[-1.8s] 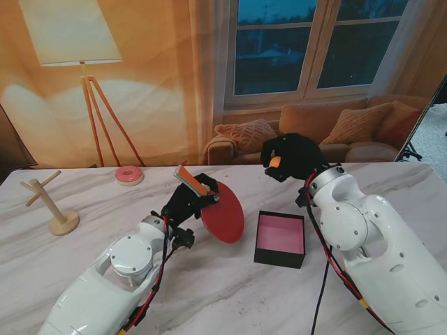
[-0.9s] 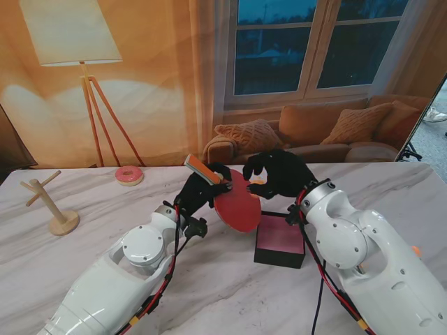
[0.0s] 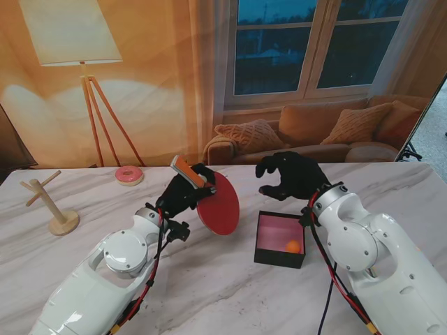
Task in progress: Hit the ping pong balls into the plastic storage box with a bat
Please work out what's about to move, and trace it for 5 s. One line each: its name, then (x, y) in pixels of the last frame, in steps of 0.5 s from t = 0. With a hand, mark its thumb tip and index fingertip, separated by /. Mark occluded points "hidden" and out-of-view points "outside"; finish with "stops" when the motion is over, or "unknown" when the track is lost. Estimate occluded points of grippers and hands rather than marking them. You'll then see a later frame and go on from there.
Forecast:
red ping pong bat: (212, 198) (203, 202) (204, 205) (206, 207) (207, 207) (206, 207) stops
left robot hand: (214, 191)/(213, 182) (205, 195)/(204, 187) (206, 198)/(205, 190) (208, 199)/(207, 191) (210, 200)/(208, 192) (209, 200)/(207, 192) stops
right robot hand: (261, 190)/(258, 175) (305, 191)/(307, 176) (357, 201)/(362, 185) (389, 218)/(396, 201) (397, 238)/(403, 222) (397, 242)/(404, 228) (395, 246)/(403, 234) (394, 251)/(402, 240) (393, 255)/(400, 246) (391, 252)/(398, 244) (379, 236)/(384, 228)

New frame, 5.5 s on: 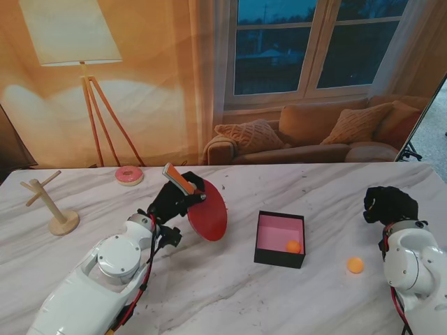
red ping pong bat: (202, 204) (198, 206) (190, 213) (189, 216) (197, 214) (204, 214) (204, 216) (212, 207) (210, 208) (201, 211) (200, 213)
orange ping pong ball: hidden (337, 194) (303, 183) (277, 187) (261, 183) (247, 179) (239, 183) (240, 180) hidden (277, 233) (268, 234)
left robot hand: (204, 197)/(203, 189) (200, 199)/(200, 191) (192, 206)/(191, 198) (191, 209)/(190, 200) (199, 206)/(197, 198) (205, 206)/(203, 198) (205, 208)/(203, 200) (212, 199)/(210, 191) (210, 200)/(209, 192) (203, 204)/(201, 196) (201, 205)/(200, 197)
right robot hand: (365, 215)/(366, 207) (327, 200)/(328, 193) (293, 189)/(293, 182) (267, 193)/(266, 186) (251, 190)/(251, 183) (237, 186)/(237, 179) (229, 191)/(228, 184) (230, 190)/(230, 179) (230, 191)/(230, 179) (242, 194)/(242, 183) (281, 204)/(280, 191)

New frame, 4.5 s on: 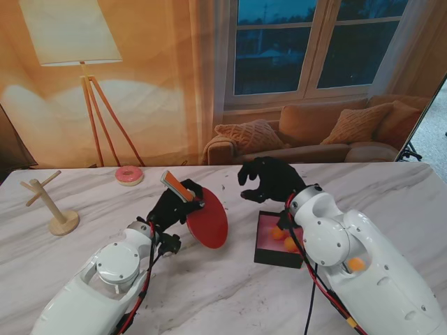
orange ping pong ball: (277, 233) (268, 234) (273, 238) (271, 231) stops
right robot hand: (242, 194)/(242, 183) (281, 204)/(280, 191) (312, 224)/(309, 205) (324, 241)/(321, 220) (334, 253)/(331, 234) (335, 259)/(329, 237) (334, 263)/(327, 240) (336, 269)/(330, 247) (340, 274)/(333, 252) (344, 275)/(337, 255) (347, 275)/(340, 257)

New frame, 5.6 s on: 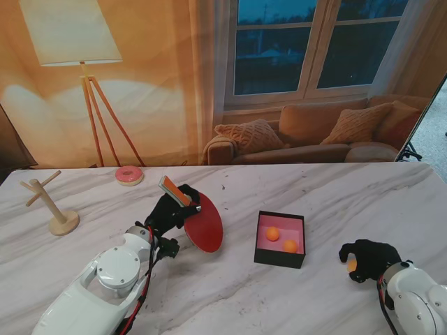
orange ping pong ball: (355, 266) (358, 269) (362, 275) (361, 274) (362, 274) hidden hidden hidden hidden (349, 228) (310, 204)
right robot hand: (351, 275)/(344, 260) (348, 274)/(341, 261) (350, 276)/(344, 265) (352, 280)/(347, 269) (352, 281)/(346, 269) (355, 278)/(348, 268) (358, 277)/(351, 268) (360, 275)/(356, 266) (358, 262)/(355, 255) (340, 234)/(338, 228) (302, 211)/(300, 205)

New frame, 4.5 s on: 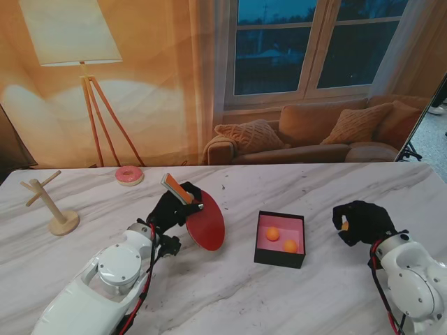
red ping pong bat: (199, 214) (198, 212) (192, 216) (196, 217) (209, 207) (216, 202) (199, 212) (187, 215) (176, 220) (169, 227) (164, 230)
orange ping pong ball: (290, 247) (290, 247) (290, 247) (290, 247) (290, 246) (288, 242) (281, 230) stops
orange ping pong ball: (349, 228) (310, 204) (283, 192) (264, 188) (255, 200) (279, 250) (279, 241) stops
left robot hand: (202, 207)/(200, 198) (200, 204)/(198, 196) (193, 209)/(192, 201) (197, 210)/(195, 202) (209, 199)/(207, 192) (217, 194)/(215, 186) (200, 205)/(199, 196) (189, 208)/(187, 200) (179, 213)/(177, 206) (171, 219)/(171, 211) (164, 222)/(164, 207)
right robot hand: (340, 234)/(338, 228) (302, 211)/(300, 205) (274, 200)/(272, 194) (255, 196)/(253, 190) (242, 201)/(239, 194) (239, 202)/(234, 188) (251, 204)/(248, 191) (263, 209)/(263, 193) (275, 213)/(278, 195) (280, 218)/(285, 202) (280, 222)/(284, 206)

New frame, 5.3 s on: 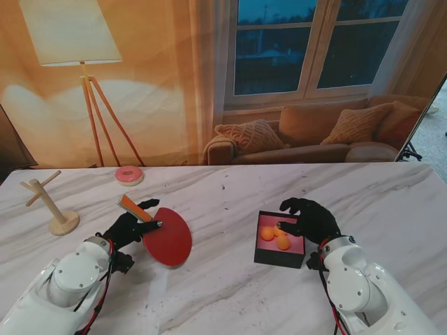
red ping pong bat: (161, 232) (157, 235) (148, 231) (144, 231) (143, 233) (142, 234) (142, 234) (143, 236) (144, 237) stops
left robot hand: (161, 224)/(158, 202) (151, 228)/(144, 209) (140, 224)/(132, 211) (135, 226)/(124, 217) (133, 231)/(120, 225) (132, 233)/(119, 228) (132, 234)/(119, 228) (131, 234)/(118, 229) (131, 235)/(118, 229) (132, 236)/(120, 232) (138, 236)/(123, 230)
right robot hand: (278, 225)/(282, 209) (275, 227)/(278, 212) (272, 229)/(274, 214) (270, 230)/(273, 215) stops

